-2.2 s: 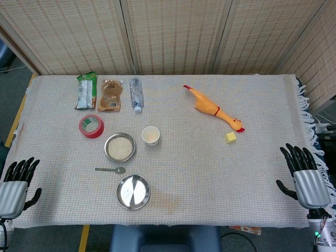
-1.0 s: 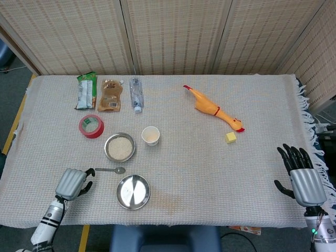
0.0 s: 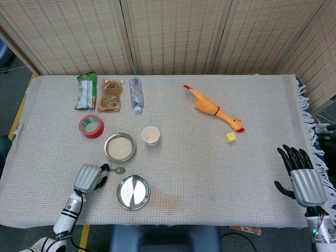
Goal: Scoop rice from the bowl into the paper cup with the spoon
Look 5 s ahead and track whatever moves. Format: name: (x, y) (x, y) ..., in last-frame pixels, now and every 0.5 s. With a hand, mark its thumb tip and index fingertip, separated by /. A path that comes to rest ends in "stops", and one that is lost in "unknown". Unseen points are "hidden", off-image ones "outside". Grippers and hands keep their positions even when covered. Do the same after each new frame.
metal spoon: (111, 170) (111, 170) (111, 171) (111, 171) (110, 173) (108, 172) (103, 171) (98, 161) (101, 148) (105, 142) (109, 143)
left robot hand: (107, 177)/(109, 170) (105, 175)/(108, 168) (105, 175)/(106, 169) (104, 174)/(105, 170) (104, 174)/(104, 171) (101, 173)/(101, 170) (97, 171)/(97, 169) (91, 162)/(92, 158) (95, 148)/(97, 144) (102, 142)/(104, 138) (106, 143)/(109, 140)

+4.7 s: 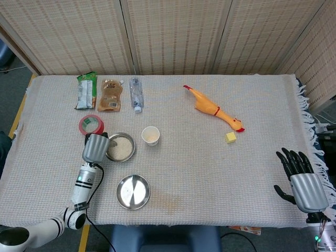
metal spoon: (107, 141) (110, 144) (109, 144) (106, 141) (109, 138) (122, 134) (134, 132) (138, 131) (142, 130) stops
left robot hand: (103, 142)/(107, 138) (107, 144)/(111, 141) (105, 144)/(108, 140) (101, 141)/(103, 137) (103, 140)/(104, 136) (115, 136)/(115, 132) (126, 134)/(127, 129) (132, 131)/(135, 127) (139, 131)/(142, 126) stops

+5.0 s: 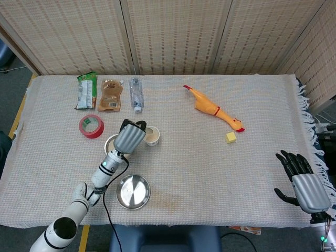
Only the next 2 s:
metal spoon: (141, 129) (138, 127) (143, 150) (135, 178) (132, 189)
left robot hand: (141, 129)/(144, 127) (135, 127)/(138, 125) (135, 149)/(135, 144) (129, 177)/(130, 173) (123, 186)/(129, 174)

